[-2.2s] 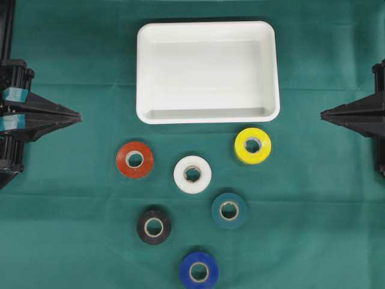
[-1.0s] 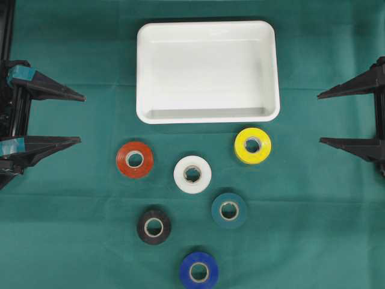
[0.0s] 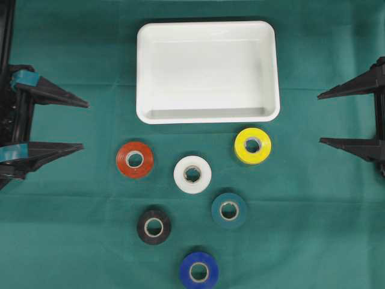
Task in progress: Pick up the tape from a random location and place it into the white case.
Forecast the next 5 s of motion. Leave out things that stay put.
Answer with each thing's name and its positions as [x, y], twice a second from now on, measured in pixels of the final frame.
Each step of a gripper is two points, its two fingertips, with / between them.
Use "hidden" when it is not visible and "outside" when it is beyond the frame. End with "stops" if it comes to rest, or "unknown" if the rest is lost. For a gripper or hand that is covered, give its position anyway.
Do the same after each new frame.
robot's left gripper: [88, 100]/[80, 154] [157, 98]/[154, 152] [236, 98]/[236, 152] [278, 94]/[281, 147] [281, 103]/[283, 153] [273, 111]/[273, 158] [273, 111]/[273, 158] [275, 110]/[275, 158] [271, 121]/[270, 166] [267, 135]/[266, 177] [261, 138]/[260, 177]

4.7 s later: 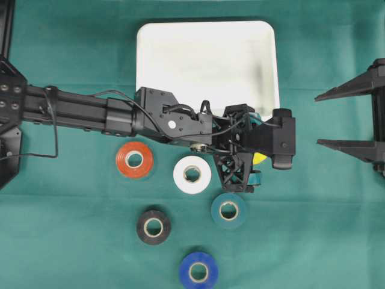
yellow tape roll: [253, 146] [253, 146] [253, 146] [253, 146] [254, 145] [259, 144] [263, 135] [267, 127] [267, 122] [265, 119] [263, 117]
robot's left gripper: [265, 139]/[264, 179] [258, 136]/[258, 174] [257, 141]/[258, 177] [255, 155]/[255, 164] [258, 155]/[258, 164] [265, 154]/[265, 164] [271, 143]/[272, 154] [277, 134]/[277, 146] [278, 130]/[278, 142] stops

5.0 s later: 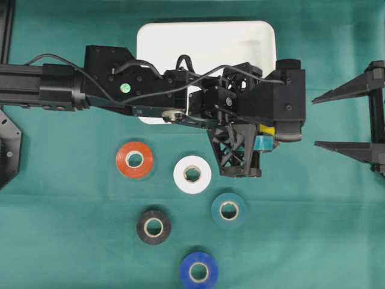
yellow tape roll: [263, 117] [257, 117] [250, 117] [236, 108] [221, 94] [206, 80] [196, 38] [196, 29] [196, 30] [199, 38] [203, 52]
robot's left gripper: [277, 127]/[277, 140] [277, 127]/[277, 140] [270, 128]/[270, 140] [232, 133]/[231, 146] [206, 133]/[206, 146] [207, 101]/[208, 113] [200, 41]/[203, 52] [200, 37]/[204, 48] [200, 37]/[204, 49] [204, 43]/[208, 53] [210, 67]/[213, 77]

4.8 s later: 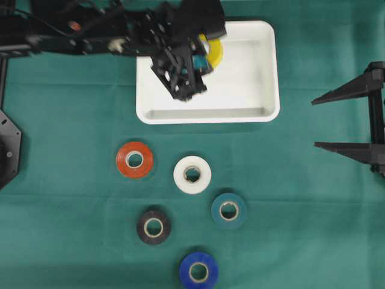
yellow tape roll: [203, 50] [202, 56] [201, 62] [200, 69] [199, 70] [199, 71] [199, 71] hidden [199, 71] stops
robot's left gripper: [209, 59]/[212, 68] [208, 69]/[211, 78] [207, 74]/[210, 82] [207, 73]/[210, 83] [202, 62]/[215, 95] [203, 47]/[216, 85] [201, 51]/[213, 89] [208, 97]/[212, 139] [174, 90]/[177, 136] [111, 83]/[112, 133] [77, 88]/[76, 137]

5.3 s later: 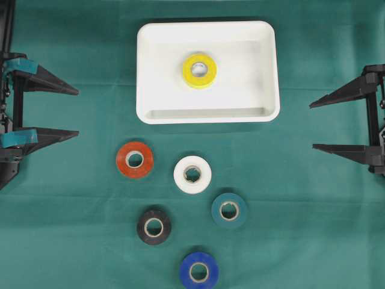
robot's right gripper: [318, 150]/[315, 100] [323, 170]/[315, 119] [338, 209]/[319, 159] [333, 213]/[313, 164] [303, 226]/[284, 178] [263, 241]/[245, 193] [243, 247]/[225, 200] [244, 242]/[229, 197] [249, 237]/[237, 193] stops

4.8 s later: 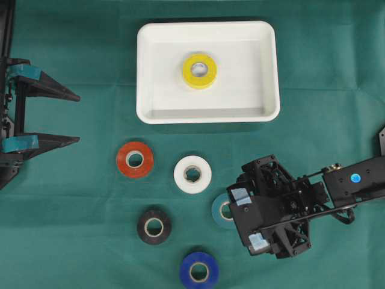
teal tape roll: [229, 211] [229, 211] [229, 211] [229, 211] [229, 211] [229, 211] hidden hidden hidden hidden [240, 188]
robot's right gripper: [251, 235]/[238, 192] [250, 236]/[238, 192] [249, 237]/[236, 193] [242, 245]/[229, 203] [238, 250]/[228, 210] [235, 249]/[226, 211] [232, 234]/[228, 221] [232, 234]/[229, 220] [235, 233]/[232, 218] [241, 225]/[237, 209] [251, 209]/[247, 191]

